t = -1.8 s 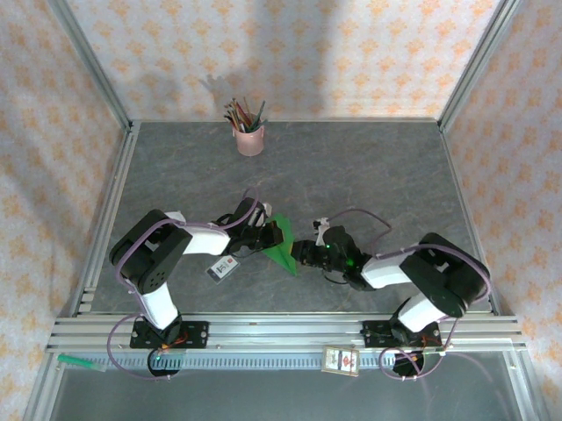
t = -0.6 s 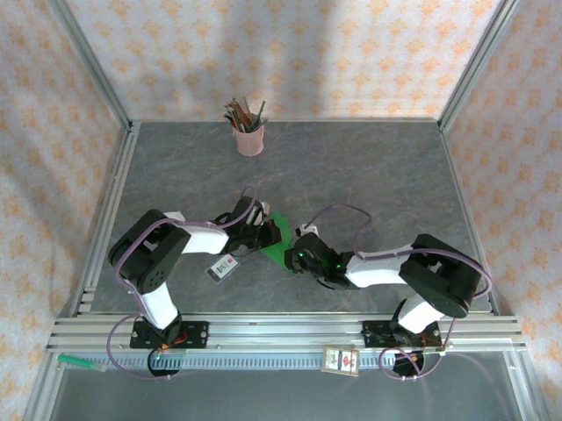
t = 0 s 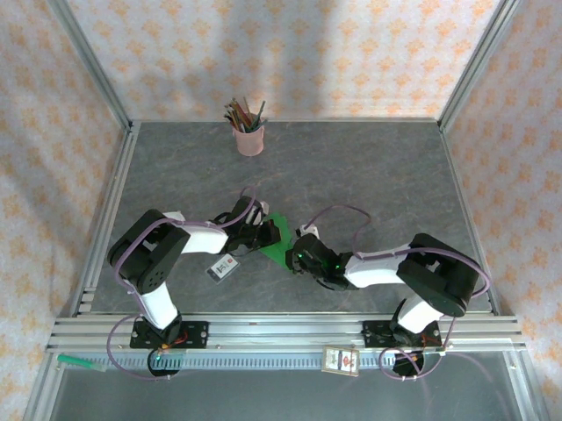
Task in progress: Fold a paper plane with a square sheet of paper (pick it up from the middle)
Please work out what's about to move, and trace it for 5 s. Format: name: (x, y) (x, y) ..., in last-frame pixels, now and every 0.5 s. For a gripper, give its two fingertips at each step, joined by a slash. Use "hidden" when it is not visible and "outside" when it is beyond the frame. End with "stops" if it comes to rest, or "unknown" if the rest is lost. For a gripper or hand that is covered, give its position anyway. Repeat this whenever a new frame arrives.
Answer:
robot's right gripper: (290, 254)/(296, 254) (287, 255)/(295, 254) (283, 251)/(290, 250) (274, 258)/(279, 256) (279, 257)/(283, 256) (281, 258)/(285, 257) stops

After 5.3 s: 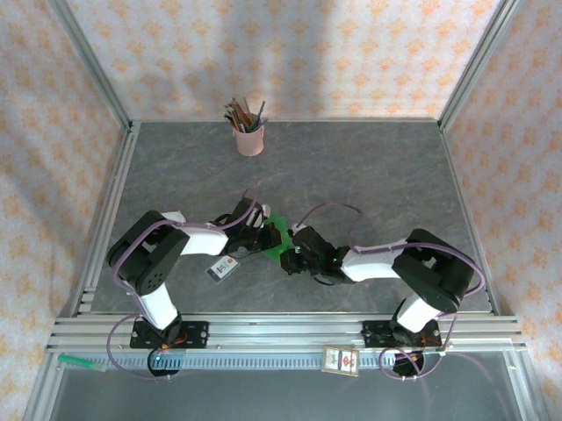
robot's right gripper: (283, 259)/(286, 258) (281, 255)/(286, 254) (272, 257)/(276, 256) (278, 260)/(282, 259) (281, 263)/(284, 262) (286, 268)/(289, 267) (293, 275)/(295, 274) (279, 256)/(282, 255) (283, 256)/(285, 256) (286, 258)/(287, 258) (288, 258)/(288, 258)

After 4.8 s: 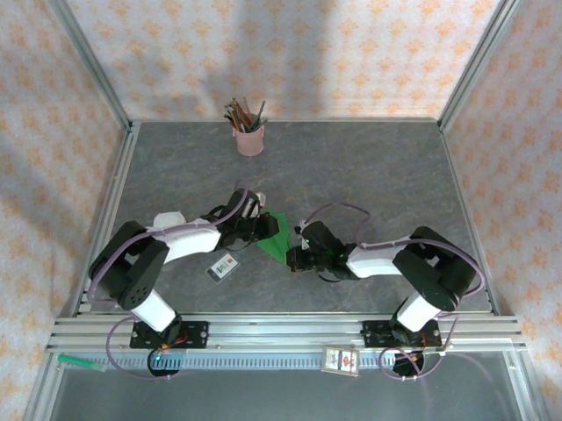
robot's left gripper: (274, 229)/(278, 228) (283, 248)/(284, 248) (283, 251)/(283, 251) (283, 250)/(284, 250) (281, 243)/(282, 243) (282, 238)/(282, 238) (273, 220)/(274, 220) (268, 215)/(270, 214) (278, 235)/(281, 234) (283, 232)/(286, 231) (281, 220)/(284, 219)

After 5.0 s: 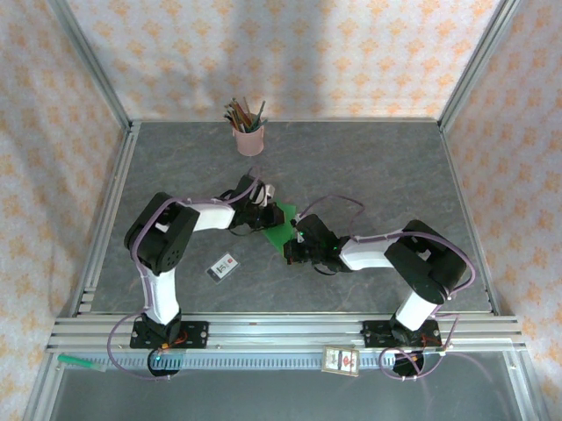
green folded paper: (280, 228) (280, 231) (281, 233) (281, 235) (281, 235) (282, 234) (306, 209) (307, 217) (304, 224) stops
robot's left gripper: (281, 221)/(284, 220) (276, 204)/(280, 203) (266, 186)/(271, 185) (250, 201)/(262, 196) (248, 212)/(261, 207) (249, 212)/(262, 207) (247, 213)/(261, 207) (226, 209)/(240, 201) (221, 206)/(234, 198) (219, 207)/(233, 199) (212, 208)/(226, 200)
robot's right gripper: (287, 253)/(287, 253) (287, 253)/(287, 253) (288, 255)/(288, 255) (291, 240)/(302, 240) (289, 236)/(298, 237) (287, 240)/(291, 240) (313, 210)/(313, 210) (303, 236)/(303, 236) (291, 238)/(291, 238) (321, 217)/(321, 217) (289, 235)/(289, 235)

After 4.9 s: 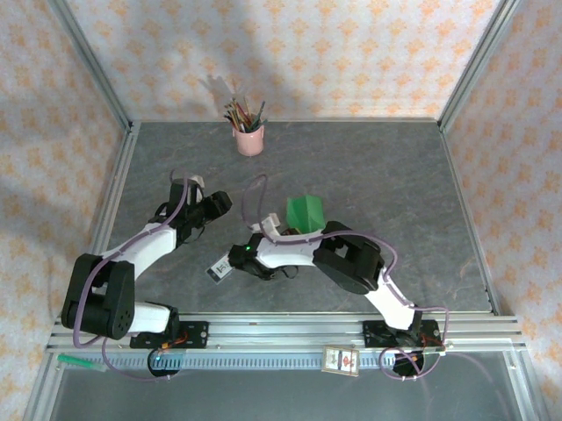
green folded paper: (305, 220) (294, 225) (284, 230) (279, 232) (279, 232) (279, 232) (277, 233) (275, 233) (274, 234) stops
robot's left gripper: (213, 208)/(227, 200) (212, 205)/(226, 197) (227, 213)/(239, 206) (234, 240)/(246, 234) (247, 244)/(254, 240) (269, 247)/(272, 246) (275, 242)/(277, 241) (268, 237)/(271, 235) (267, 230)/(271, 227) (264, 231)/(268, 228) (260, 232)/(263, 230)
robot's right gripper: (299, 232)/(299, 232) (266, 241)/(272, 237) (288, 233)/(289, 232) (279, 244)/(280, 244) (274, 248)/(275, 248) (283, 218)/(286, 220) (297, 215)/(305, 217) (295, 222)/(304, 224) (294, 225)/(304, 227) (294, 225)/(304, 227) (292, 230)/(301, 232)

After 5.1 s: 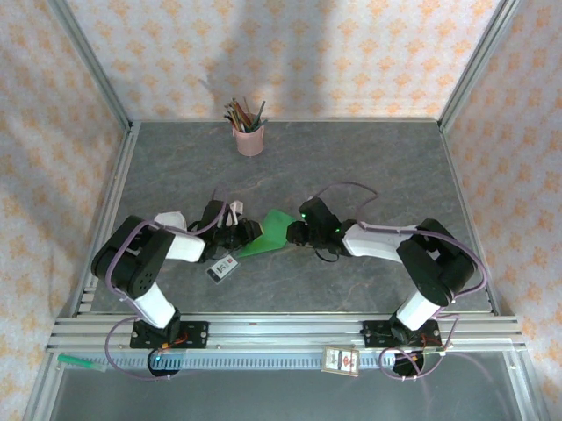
green folded paper: (270, 234) (272, 241) (274, 249) (275, 252) (275, 253) (275, 254) (275, 254) (276, 250) (278, 246) stops
robot's left gripper: (259, 234)/(263, 231) (270, 246)/(273, 243) (268, 247)/(273, 243) (265, 257)/(271, 254) (264, 259)/(270, 256) (262, 262)/(269, 259) (258, 270)/(265, 266) (259, 266)/(266, 263) (263, 261)/(269, 257) stops
robot's right gripper: (290, 234)/(300, 235) (282, 234)/(288, 236) (280, 241)/(285, 242) (281, 241)/(285, 242) (276, 237)/(283, 238) (278, 240)/(284, 241) (279, 241)/(284, 242) (280, 234)/(288, 235) (291, 247)/(299, 250) (287, 249)/(295, 251) (289, 250)/(291, 251)

